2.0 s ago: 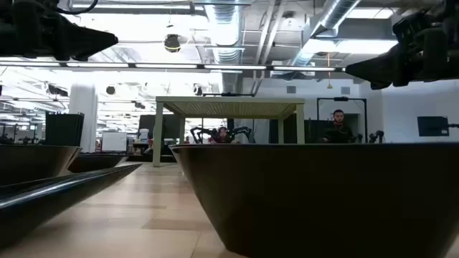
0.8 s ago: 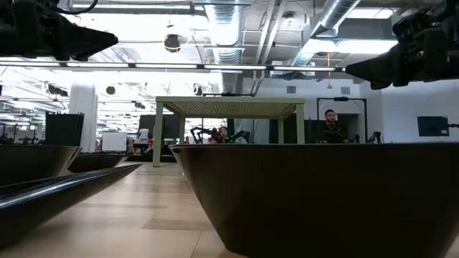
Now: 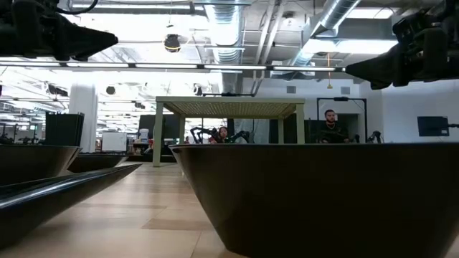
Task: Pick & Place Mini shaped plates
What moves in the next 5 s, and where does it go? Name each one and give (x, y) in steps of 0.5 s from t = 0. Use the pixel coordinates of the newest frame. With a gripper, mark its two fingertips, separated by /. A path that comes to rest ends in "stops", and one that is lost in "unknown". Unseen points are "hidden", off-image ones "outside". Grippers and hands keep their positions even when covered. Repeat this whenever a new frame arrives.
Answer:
robot's left gripper: (117, 40)/(114, 38) (117, 40)/(114, 38) (117, 40)/(114, 38) (117, 40)/(114, 38) (117, 40)/(114, 38) (117, 40)/(114, 38) (117, 40)/(114, 38) (117, 40)/(114, 38) (117, 40)/(114, 38) (116, 32)/(113, 29) (118, 18)/(113, 10)
robot's right gripper: (345, 72)/(344, 72) (345, 71)/(344, 72) (345, 72)/(344, 72) (345, 72)/(344, 72) (345, 72)/(344, 72) (345, 72)/(344, 72) (345, 72)/(344, 72) (345, 70)/(344, 71) (344, 65)/(343, 66) (345, 56)/(344, 57) (346, 49)/(342, 56)

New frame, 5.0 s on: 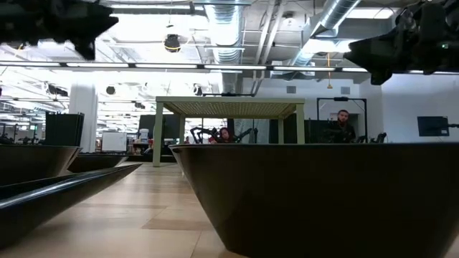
black shallow mini plate: (96, 163) (96, 163) (96, 163) (96, 163) (96, 163) (110, 146) (144, 104) (179, 63) (191, 69) (184, 94) (189, 97)
robot's left gripper: (118, 18)/(113, 10) (152, 61)/(149, 55) (111, 138)/(110, 137) (97, 158)/(95, 159) (109, 144)/(108, 142) (99, 159)/(97, 160) (96, 168)/(95, 168) (170, 77)/(170, 76) (198, 69)/(198, 69) (193, 86)/(193, 86) (195, 85)/(198, 86)
robot's right gripper: (346, 49)/(342, 56) (346, 44)/(342, 52) (346, 44)/(342, 52) (346, 46)/(342, 54) (346, 45)/(342, 54) (346, 53)/(341, 61) (345, 60)/(342, 67) (346, 61)/(342, 70) (346, 53)/(341, 62) (346, 53)/(341, 61) (346, 46)/(342, 53)

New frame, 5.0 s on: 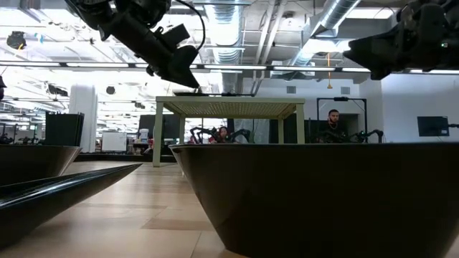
black shallow mini plate: hidden hidden hidden hidden hidden hidden (212, 82) (190, 41) (184, 83) (189, 96) (189, 96)
black square mini bowl: (18, 166) (18, 166) (18, 166) (18, 166) (25, 166) (44, 167) (63, 168) stops
robot's left gripper: (195, 85)/(198, 86) (223, 42)/(224, 38) (228, 65)/(228, 59) (213, 137)/(207, 135) (209, 175)/(199, 182) (216, 167)/(214, 169) (209, 45)/(209, 45) (197, 34)/(197, 34) (191, 76)/(191, 76) (195, 86)/(195, 88) (197, 15)/(196, 10)
robot's right gripper: (346, 46)/(342, 53) (347, 37)/(343, 44) (327, 42)/(319, 51) (293, 73)/(285, 79) (274, 101)/(269, 105) (264, 109)/(259, 112) (289, 81)/(284, 86) (308, 86)/(303, 89) (305, 95)/(300, 97) (297, 90)/(293, 92) (291, 84)/(287, 86)

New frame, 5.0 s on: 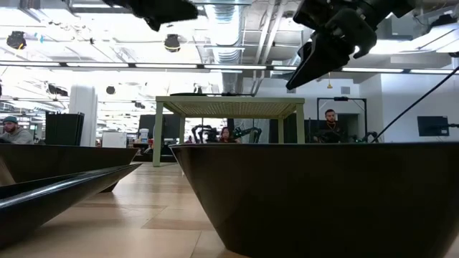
black shallow mini plate: hidden hidden hidden hidden hidden (47, 93) (191, 63) (191, 85) (190, 92) stops
robot's left gripper: (197, 15)/(196, 10) (86, 26)/(71, 2) outside outside outside (47, 71)/(46, 71) (194, 55)/(194, 55) (195, 78)/(195, 78) (195, 78)/(196, 78) (230, 47)/(232, 44) (210, 45)/(210, 39)
robot's right gripper: (291, 84)/(287, 86) (289, 82)/(285, 84) (285, 78)/(281, 80) (285, 78)/(281, 80) (285, 77)/(281, 80) (283, 75)/(279, 77) (283, 75)/(279, 77) (283, 75)/(279, 77) (283, 75)/(279, 77) (277, 67)/(274, 70) (296, 71)/(290, 77)

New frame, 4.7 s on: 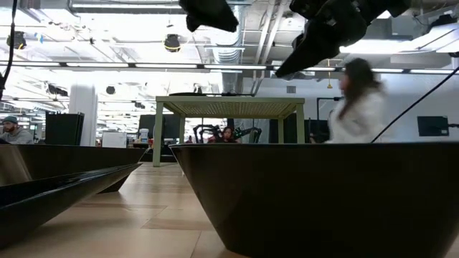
robot's left gripper: (234, 30)/(236, 25) (192, 68)/(192, 63) (181, 88)/(180, 85) (186, 83)/(187, 79) (189, 80)/(190, 77) (195, 75)/(196, 71) (196, 75)/(196, 70) (196, 74)/(196, 70) (196, 74)/(196, 70) (197, 74)/(197, 69) (200, 71)/(201, 66)
robot's right gripper: (281, 69)/(277, 73) (324, 97)/(316, 103) outside outside outside outside outside outside outside outside (416, 71)/(416, 71)

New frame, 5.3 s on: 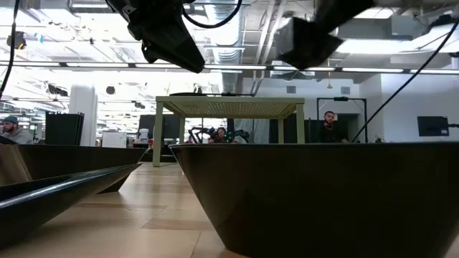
black square mini bowl: (307, 44) (284, 81) (278, 94) stops
black square mini bowl: hidden hidden hidden hidden hidden hidden hidden hidden (291, 47) (283, 68) (278, 90)
robot's left gripper: (201, 70)/(202, 65) (202, 69)/(203, 64) (202, 68)/(203, 63) (203, 67)/(204, 62) (203, 67)/(204, 62) (203, 67)/(204, 62) (204, 66)/(206, 60) (206, 64)/(207, 59) (208, 64)/(209, 59) (212, 66)/(214, 61) (212, 66)/(214, 62)
robot's right gripper: (308, 42)/(308, 42) (280, 83)/(280, 82) (275, 94)/(274, 93) (275, 90)/(273, 87) (294, 57)/(288, 58) (345, 103)/(329, 106) (348, 161)/(333, 159) (346, 162)/(344, 162) (308, 40)/(308, 40) (285, 60)/(285, 60) (279, 88)/(279, 87)

